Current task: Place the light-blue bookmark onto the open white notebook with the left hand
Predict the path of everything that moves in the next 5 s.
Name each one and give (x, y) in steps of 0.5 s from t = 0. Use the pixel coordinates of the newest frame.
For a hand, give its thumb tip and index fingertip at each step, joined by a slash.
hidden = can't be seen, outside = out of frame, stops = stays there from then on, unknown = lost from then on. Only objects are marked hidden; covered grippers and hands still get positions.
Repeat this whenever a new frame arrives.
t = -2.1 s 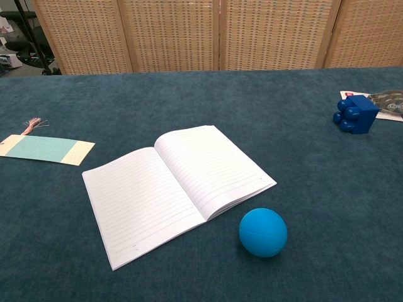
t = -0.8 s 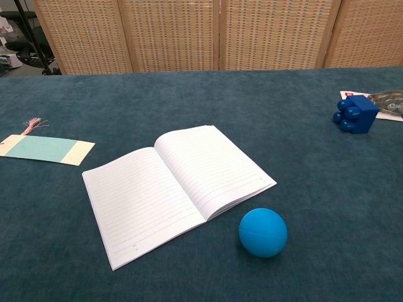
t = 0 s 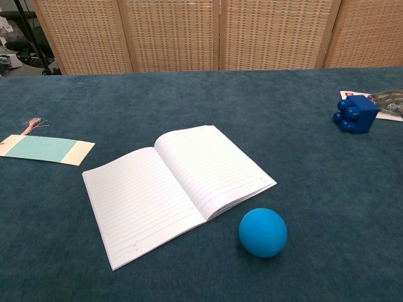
light-blue bookmark with pink tassel: (43, 148) (43, 148) (43, 148) (43, 148) (43, 148) (43, 148) (43, 148) (43, 148) (42, 148) (46, 141) (65, 137)
silver five-fingered robot hand: outside (0, 141)/(26, 111) (3, 148)/(36, 120) (9, 152)/(42, 125) (14, 156)/(46, 128) (17, 159)/(49, 132) (21, 161)/(52, 135) (23, 161)/(52, 137) (23, 159)/(50, 138) (26, 152)/(52, 131) (43, 148)/(72, 126)

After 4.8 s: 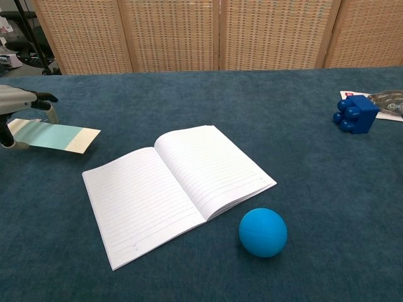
light-blue bookmark with pink tassel: (50, 135) (88, 140) (133, 158) (143, 174) (149, 182) (152, 185) stops
silver five-fingered robot hand: (28, 146)/(55, 125) (65, 150)/(98, 128) (105, 162)/(140, 140) (113, 177)/(150, 154) (120, 182)/(156, 162) (124, 184)/(160, 164) (127, 184)/(163, 164) (126, 186)/(162, 163) (126, 181)/(166, 152) (108, 150)/(150, 137) (85, 133)/(126, 141)

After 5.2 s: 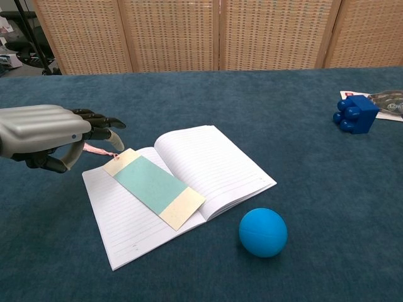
light-blue bookmark with pink tassel: (154, 186) (154, 186) (155, 187) (161, 187) (166, 188) (170, 189) (170, 188) (170, 188) (170, 188) (169, 188) (167, 188)
silver five-fingered robot hand: (82, 142)/(122, 150) (96, 158)/(131, 166) (105, 163)/(139, 172) (114, 163)/(146, 172) (122, 163)/(153, 171) (125, 160)/(156, 167) (115, 140)/(150, 147) (128, 157)/(166, 165) (141, 180)/(179, 189) (141, 188)/(178, 197) (137, 190)/(174, 199)

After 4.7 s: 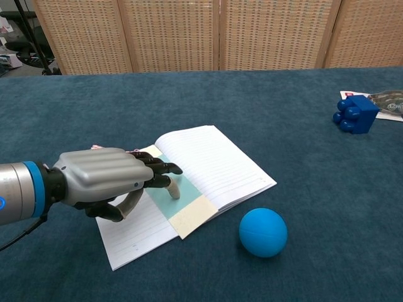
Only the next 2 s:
silver five-fingered robot hand: (140, 189)/(177, 198) (135, 190)/(172, 199) (134, 174)/(176, 184) (104, 152)/(144, 128) outside

